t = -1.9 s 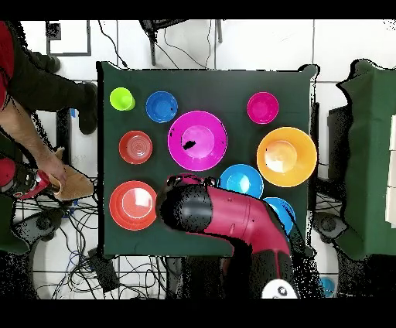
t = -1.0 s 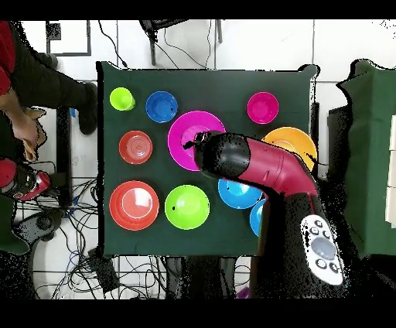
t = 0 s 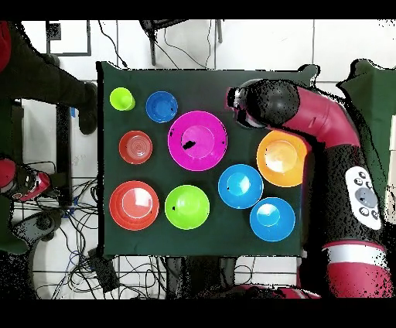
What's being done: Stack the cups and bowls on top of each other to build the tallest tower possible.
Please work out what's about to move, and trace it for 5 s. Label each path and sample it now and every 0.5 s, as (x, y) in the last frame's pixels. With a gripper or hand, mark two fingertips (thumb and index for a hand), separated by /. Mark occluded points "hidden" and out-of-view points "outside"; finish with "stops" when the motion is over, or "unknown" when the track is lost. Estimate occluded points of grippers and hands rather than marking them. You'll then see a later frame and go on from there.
small pink cup: hidden (263, 107) (263, 107) hidden hidden hidden hidden hidden hidden (259, 115) (259, 115)
gripper: (237, 96)/(251, 99) (248, 88)/(261, 91) (249, 94)/(261, 97) (245, 105)/(256, 107) (246, 110)/(257, 111) (243, 116)/(255, 117) (241, 120)/(252, 121) (244, 119)/(255, 120) (246, 118)/(258, 118) (244, 106)/(256, 106) (244, 99)/(256, 99)

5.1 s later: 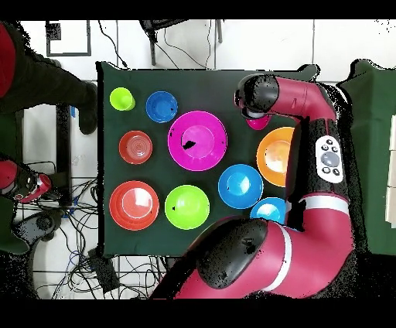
gripper: (245, 99)/(257, 99) (247, 99)/(259, 99) (251, 100)/(263, 100) (262, 100)/(275, 100) (266, 101)/(279, 100) (265, 108)/(278, 107) (262, 115)/(274, 115) (260, 117)/(272, 117) (261, 122)/(273, 121) (263, 124)/(274, 123) (270, 120)/(274, 119)

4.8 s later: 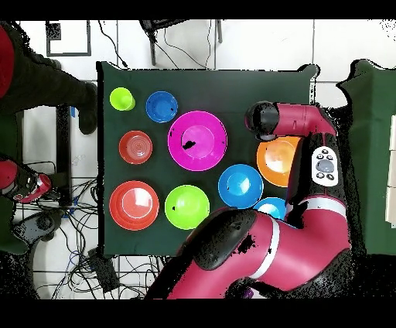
small pink cup: hidden hidden hidden (251, 115) (249, 118) (239, 121) (231, 121) (228, 120) (227, 120) (223, 127) (218, 136)
large magenta bowl: (197, 141) (197, 141) (197, 141) (197, 141) (197, 141) (197, 141) (197, 141) (197, 141) (195, 142) (189, 148) (182, 155)
gripper: (266, 123)/(275, 123) (272, 115)/(272, 115) (267, 115)/(267, 115) (263, 116)/(263, 116) (261, 122)/(261, 122) (249, 127)/(249, 127) (240, 126)/(240, 126) (237, 126)/(237, 126) (236, 127)/(236, 127) (232, 135)/(232, 135) (225, 145)/(225, 145)

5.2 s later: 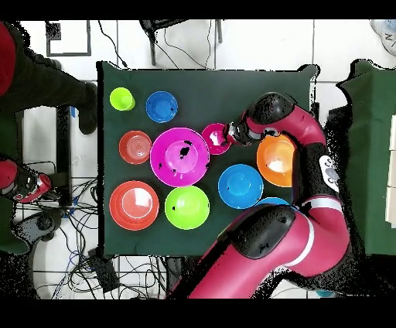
human hand: outside (8, 111)/(6, 118) outside outside outside outside (21, 83)/(19, 93) (30, 65)/(27, 75) outside outside outside
gripper: (225, 145)/(225, 145) (225, 145)/(225, 145) (218, 146)/(227, 149) (220, 147)/(229, 150) (227, 139)/(238, 141) (231, 132)/(243, 132) (240, 135)/(252, 136) (247, 137)/(260, 137) (242, 139)/(256, 140) (211, 134)/(223, 140) (207, 144)/(218, 150)

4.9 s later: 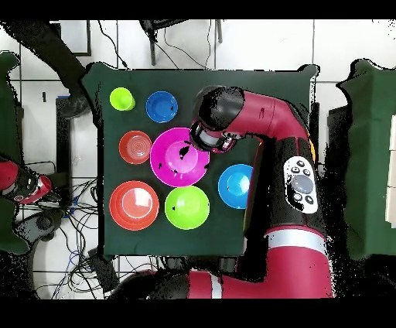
light blue bowl: (241, 186) (241, 186) (241, 186) (241, 186) (241, 186) (237, 187) (230, 183) (230, 181) (228, 179) (230, 181) (231, 181)
gripper: (205, 141)/(217, 147) (215, 153)/(226, 159) (215, 160)/(225, 166) (218, 171)/(228, 176) (224, 179)/(235, 183) (223, 174)/(233, 179) (224, 168)/(234, 173) (220, 168)/(230, 174) (216, 167)/(226, 172) (216, 168)/(226, 173) (221, 169)/(232, 174)

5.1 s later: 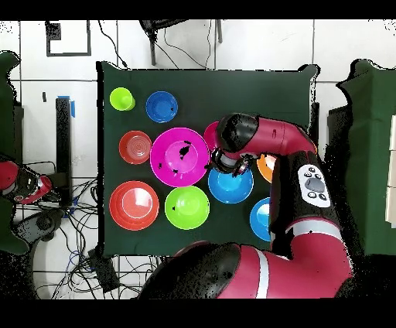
gripper: (223, 168)/(233, 174) (226, 169)/(237, 174) (223, 168)/(233, 172) (221, 170)/(231, 175) (218, 176)/(228, 180) (218, 175)/(228, 180) (220, 169)/(231, 174) (225, 165)/(236, 170) (235, 170)/(246, 174) (247, 174)/(258, 179) (247, 175)/(257, 180)

